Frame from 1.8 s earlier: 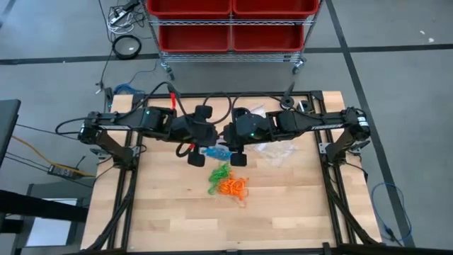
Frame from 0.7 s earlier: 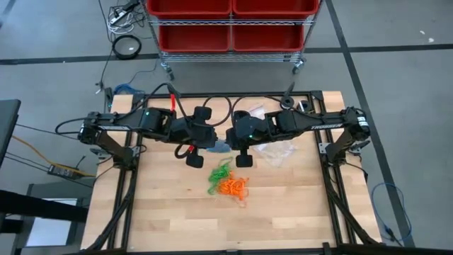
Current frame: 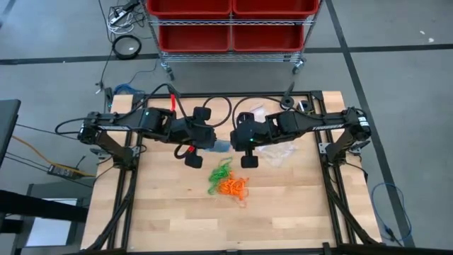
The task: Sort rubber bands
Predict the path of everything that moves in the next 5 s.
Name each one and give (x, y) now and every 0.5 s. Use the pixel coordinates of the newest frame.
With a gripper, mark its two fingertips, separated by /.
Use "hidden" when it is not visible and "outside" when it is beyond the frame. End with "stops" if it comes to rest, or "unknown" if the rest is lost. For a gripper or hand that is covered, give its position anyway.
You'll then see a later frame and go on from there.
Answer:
zip bag with blue rubber bands: (217, 145) (217, 147) (216, 146) (216, 144) (216, 137) (216, 128) (216, 119) stops
robot's left gripper: (216, 139)/(216, 139) (215, 139)/(215, 139) (215, 139)/(215, 139) (213, 135)/(213, 135) (216, 127)/(216, 127) (214, 116)/(214, 116) (203, 105)/(204, 106) (195, 97)/(200, 104) (206, 105)/(209, 111) (225, 152)/(224, 161) (224, 165)/(223, 174)
robot's right gripper: (234, 142)/(234, 142) (241, 143)/(241, 142) (248, 142)/(248, 141) (257, 147)/(257, 140) (262, 161)/(262, 153) (271, 170)/(272, 163) (268, 167)/(270, 161) (266, 168)/(268, 162) (270, 165)/(272, 158) (273, 154)/(275, 148) (266, 135)/(267, 130)

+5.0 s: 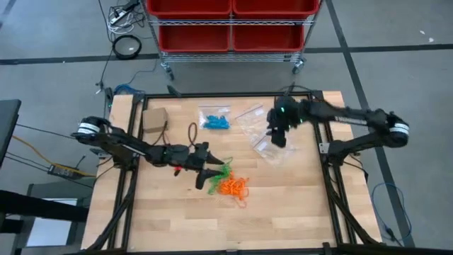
clear zip bag: (273, 145) (273, 145) (275, 145) (280, 151) (281, 152) (285, 155) (286, 159) (277, 160) (266, 158) (263, 159) (263, 161)
robot's left gripper: (224, 165)/(223, 174) (225, 168)/(224, 178) (225, 169)/(224, 178) (225, 169)/(224, 179) (225, 169)/(224, 179) (225, 169)/(224, 179) (225, 169)/(224, 179) (229, 165)/(228, 174) (237, 152)/(238, 164) (237, 148)/(238, 160) (241, 171)/(240, 181)
robot's right gripper: (266, 135)/(267, 130) (264, 137)/(263, 132) (265, 140)/(264, 136) (269, 143)/(268, 143) (266, 144)/(265, 140) (273, 152)/(270, 145) (276, 152)/(276, 151) (269, 151)/(269, 151) (264, 147)/(264, 147) (262, 145)/(262, 145) (262, 147)/(260, 140)

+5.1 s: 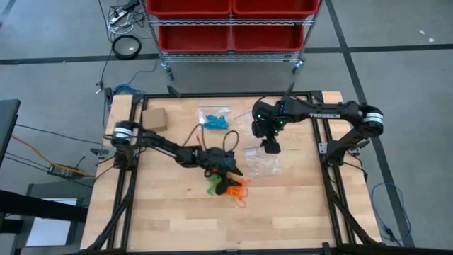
clear zip bag: (263, 161) (262, 161) (262, 161) (261, 164) (261, 168) (260, 172) (262, 175) (259, 171) (251, 163) (241, 154) (235, 154)
robot's left gripper: (243, 175)/(242, 185) (249, 173)/(249, 178) (249, 174)/(249, 174) (249, 174)/(249, 174) (248, 174)/(248, 174) (248, 172)/(248, 173) (248, 171)/(248, 172) (251, 162)/(251, 167) (243, 147)/(241, 157) (234, 152)/(229, 162) (232, 148)/(228, 157)
robot's right gripper: (261, 146)/(260, 138) (261, 144)/(261, 137) (261, 147)/(261, 140) (261, 151)/(261, 146) (261, 156)/(260, 151) (263, 166)/(261, 162) (263, 165)/(262, 165) (262, 159)/(262, 159) (257, 157)/(257, 157) (246, 152)/(246, 152) (241, 153)/(241, 153)

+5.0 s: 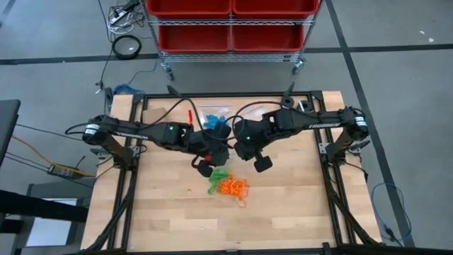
robot's left gripper: (232, 148)/(228, 157) (233, 148)/(230, 155) (228, 148)/(228, 148) (223, 149)/(223, 149) (217, 154)/(217, 154) (220, 155)/(220, 155) (225, 153)/(225, 153) (227, 148)/(227, 148) (228, 155)/(228, 157) (227, 146)/(221, 163) (208, 146)/(204, 163)
robot's right gripper: (241, 153)/(241, 153) (239, 150)/(239, 150) (241, 152)/(241, 151) (251, 154)/(246, 149) (244, 155)/(241, 152) (241, 154)/(241, 154) (243, 155)/(243, 155) (241, 151)/(241, 151) (238, 156)/(238, 156) (239, 154)/(239, 154) (245, 155)/(245, 155)

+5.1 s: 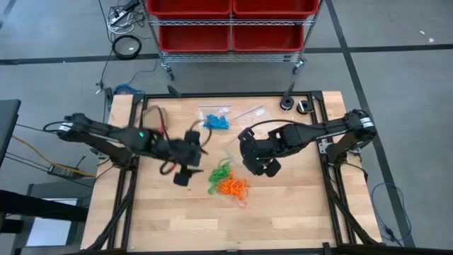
clear zip bag: (239, 152) (244, 150) (244, 149) (249, 147) (250, 147) (251, 152) (248, 151) (245, 151) stops
green rubber band: (226, 161) (226, 161) (226, 161) (226, 161) (223, 160) (226, 147) (234, 141) (243, 149) (241, 153) (240, 157) (239, 158)
robot's left gripper: (208, 154)/(204, 170) (213, 166)/(214, 178) (221, 157)/(222, 166) (222, 159)/(222, 163) (223, 155)/(223, 155) (224, 143)/(224, 143) (233, 134)/(233, 134) (241, 143)/(241, 143) (240, 140)/(239, 150) (210, 139)/(211, 150) (213, 179)/(214, 188)
robot's right gripper: (247, 155)/(247, 155) (252, 155)/(252, 155) (252, 154)/(252, 154) (257, 152)/(257, 152) (258, 152)/(258, 152) (257, 156)/(257, 156) (252, 157)/(252, 157) (248, 156)/(248, 156) (249, 155)/(249, 155) stops

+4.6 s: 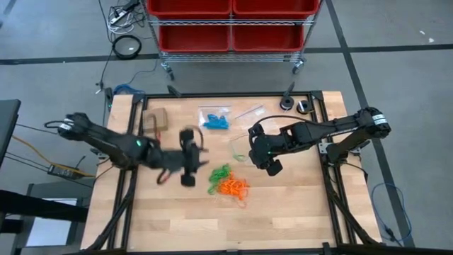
green rubber band: (214, 176) (214, 176) (214, 176) (215, 176) (216, 174) (216, 171) (213, 169) (225, 159) (233, 154) stops
green rubber band: (217, 172) (217, 172) (217, 172) (218, 172) (218, 171) (215, 167) (207, 163) stops
robot's left gripper: (209, 151)/(209, 161) (212, 178)/(213, 187) (206, 176)/(208, 183) (210, 182)/(211, 185) (212, 175)/(213, 178) (212, 170)/(212, 170) (210, 172)/(210, 172) (225, 160)/(225, 160) (234, 145)/(234, 145) (236, 144)/(236, 148) (233, 136)/(233, 146)

